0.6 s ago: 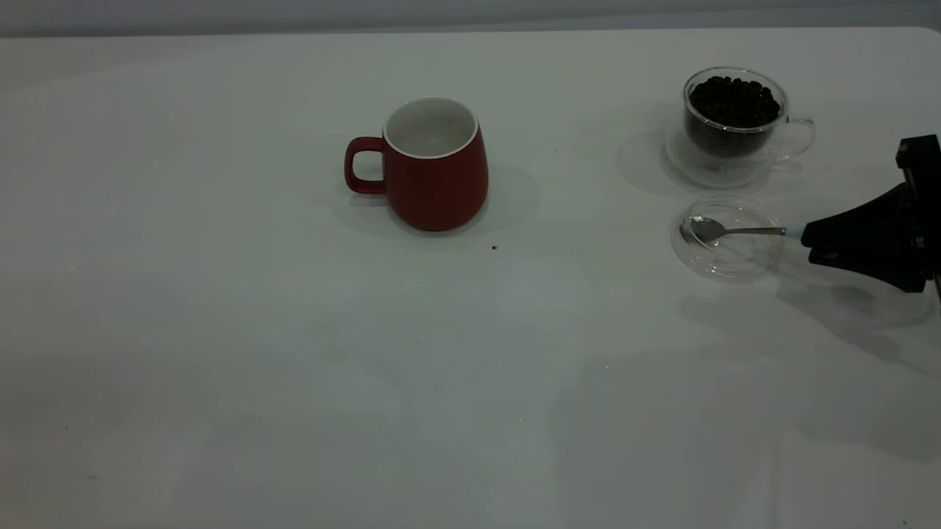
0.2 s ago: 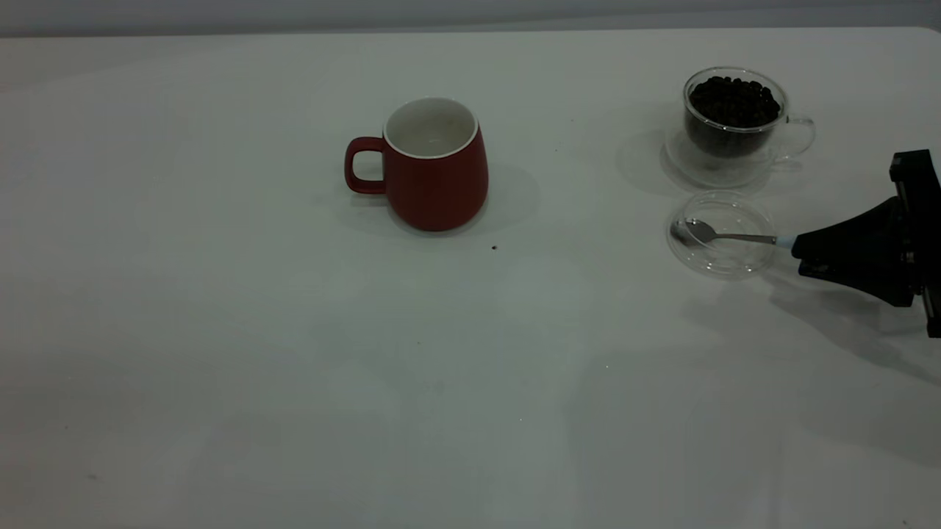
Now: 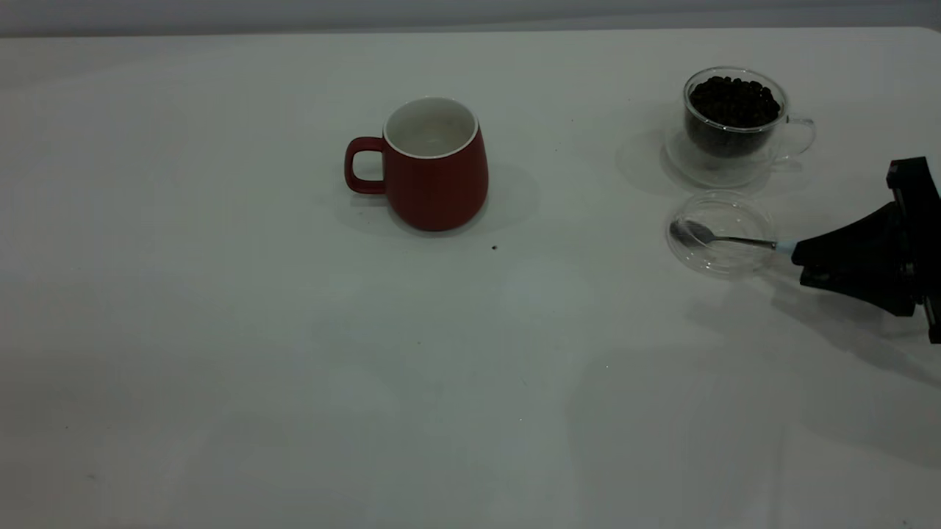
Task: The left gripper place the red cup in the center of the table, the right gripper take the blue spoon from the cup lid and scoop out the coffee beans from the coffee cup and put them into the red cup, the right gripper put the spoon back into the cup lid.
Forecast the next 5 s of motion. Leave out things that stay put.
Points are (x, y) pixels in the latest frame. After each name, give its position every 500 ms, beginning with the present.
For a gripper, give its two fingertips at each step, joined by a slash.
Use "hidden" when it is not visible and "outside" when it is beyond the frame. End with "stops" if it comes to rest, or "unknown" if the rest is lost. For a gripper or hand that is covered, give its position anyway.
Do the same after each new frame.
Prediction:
robot's right gripper: (807, 256)/(814, 275) (804, 251)/(817, 284) (804, 255)/(824, 299) (809, 273)/(835, 318) (800, 284)/(824, 325) (835, 245)/(864, 285) outside outside outside outside outside

